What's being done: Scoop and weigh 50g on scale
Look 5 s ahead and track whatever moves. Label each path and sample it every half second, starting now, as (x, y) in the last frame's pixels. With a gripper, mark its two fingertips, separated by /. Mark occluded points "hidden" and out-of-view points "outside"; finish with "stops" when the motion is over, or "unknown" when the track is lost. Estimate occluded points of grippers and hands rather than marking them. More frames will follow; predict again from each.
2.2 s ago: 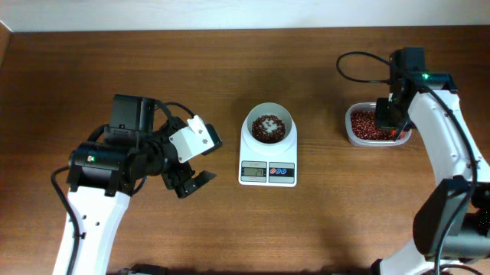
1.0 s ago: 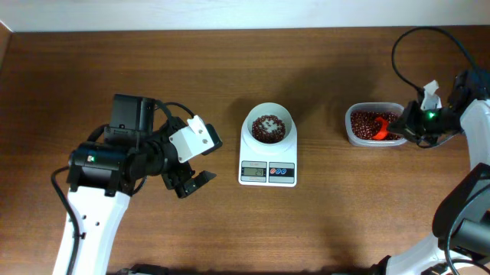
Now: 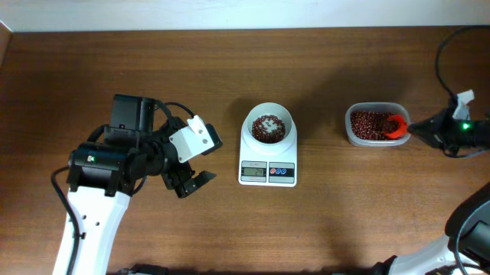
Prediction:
red measuring scoop: (410, 128) (408, 119) (321, 106) (288, 115) (295, 112) (302, 109) (309, 106) (369, 123) (391, 127) (386, 124) (377, 120)
robot's right gripper: (408, 128)/(409, 129) (410, 120)/(410, 121) (325, 106)/(326, 106) (290, 114)/(290, 114) (294, 112)/(294, 112) (291, 110)/(291, 110) (314, 107)/(314, 107) (376, 125)/(376, 125) (390, 129)/(390, 130) (386, 123)/(386, 123) (380, 126)/(380, 126)

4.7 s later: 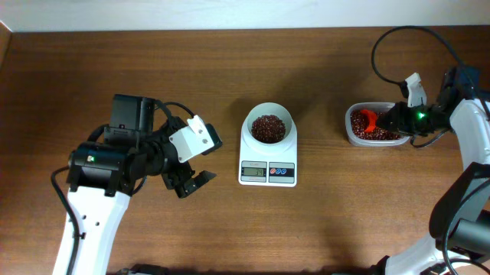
red measuring scoop: (381, 121) (375, 119) (368, 116) (337, 115) (304, 114) (296, 114) (297, 114) (296, 114) (294, 116) stops
robot's right gripper: (377, 122)/(377, 122) (397, 128)/(397, 128) (395, 120)/(395, 120) (338, 115)/(338, 115) (302, 114)/(302, 114) (298, 112)/(298, 112) (300, 113)/(300, 113) (298, 113)/(298, 113) (296, 115)/(296, 115) stops

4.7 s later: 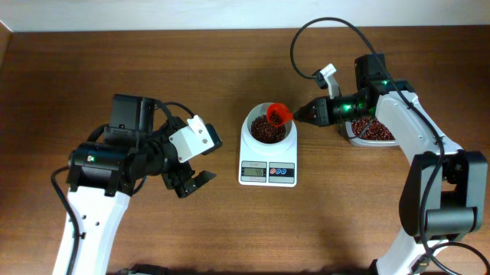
red measuring scoop: (294, 116) (289, 118) (286, 118) (287, 116) (291, 115) (293, 115) (294, 112) (290, 115) (282, 119) (286, 120) (304, 111)
robot's right gripper: (295, 115)/(295, 115) (292, 115)/(292, 115) (288, 118)/(288, 118) (291, 114)/(292, 114) (292, 113)/(292, 113) (296, 114)/(296, 114) (294, 112)/(294, 112) (290, 116)/(290, 116) (282, 120)/(282, 120) (281, 128)/(281, 128) (298, 112)/(298, 112)

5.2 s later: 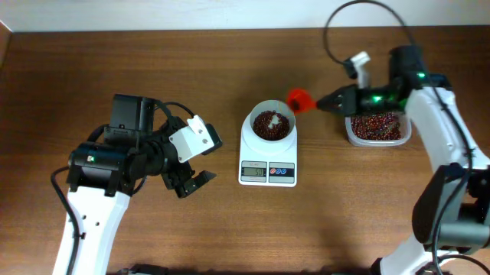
red measuring scoop: (315, 104) (420, 122) (390, 118) (376, 133) (360, 144) (365, 155) (369, 165) (374, 173) (364, 185) (360, 201) (358, 204)
robot's right gripper: (316, 105)/(316, 105) (419, 122)/(420, 122) (386, 110)/(386, 110) (369, 170)/(370, 170) (358, 147)/(358, 147) (360, 168)/(361, 168) (368, 171)/(368, 171) (375, 178)/(375, 178) (370, 193)/(372, 196) (354, 197)/(369, 226) (365, 175)/(380, 196)

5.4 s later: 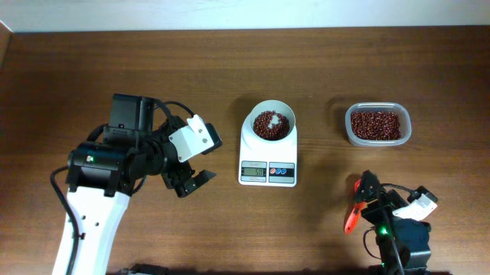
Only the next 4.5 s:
robot's left gripper: (195, 136)/(214, 175) (195, 136)/(214, 175) (195, 136)/(214, 175) (195, 137)/(214, 176) (168, 149)/(207, 174) (149, 160)/(191, 170) (151, 164)/(191, 172) stops
robot's right gripper: (365, 173)/(388, 190) (369, 161)/(404, 170) (364, 163)/(401, 169) stops

